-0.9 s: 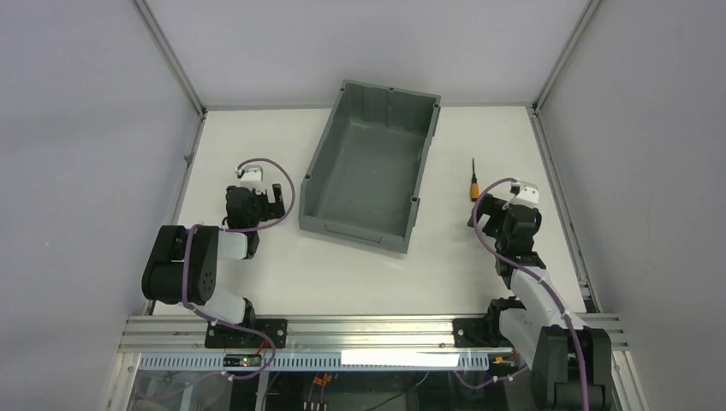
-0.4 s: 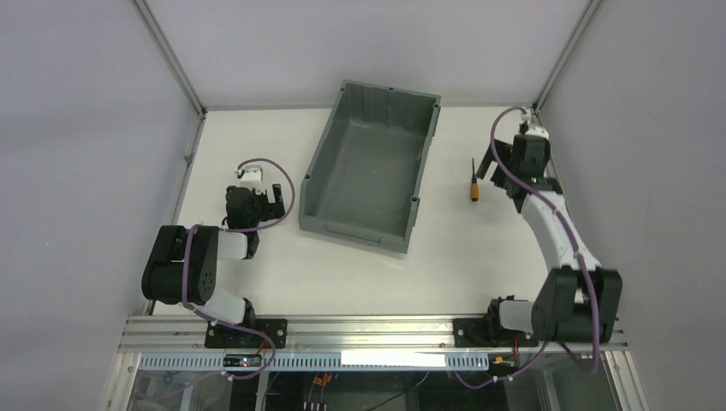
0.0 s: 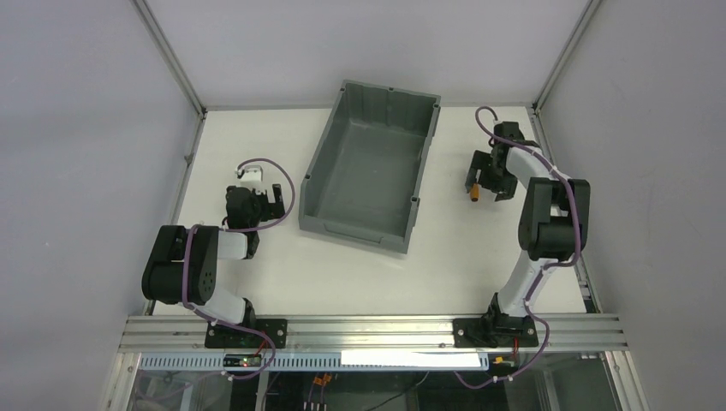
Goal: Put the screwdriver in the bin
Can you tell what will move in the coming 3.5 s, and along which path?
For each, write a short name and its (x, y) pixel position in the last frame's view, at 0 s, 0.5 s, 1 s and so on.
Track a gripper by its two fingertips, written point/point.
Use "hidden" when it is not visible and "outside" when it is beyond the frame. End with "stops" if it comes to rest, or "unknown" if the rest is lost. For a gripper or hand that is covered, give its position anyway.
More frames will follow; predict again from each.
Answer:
orange-handled screwdriver: (474, 181) (474, 179) (477, 150) (423, 123) (377, 136) (378, 157) stops
right gripper: (467, 188)/(497, 199) (470, 191)/(478, 193) (472, 161)/(480, 163) (417, 134)/(426, 137) (372, 147)/(381, 150) (369, 166)/(385, 172) (362, 124)/(383, 130) (440, 111)/(459, 118)

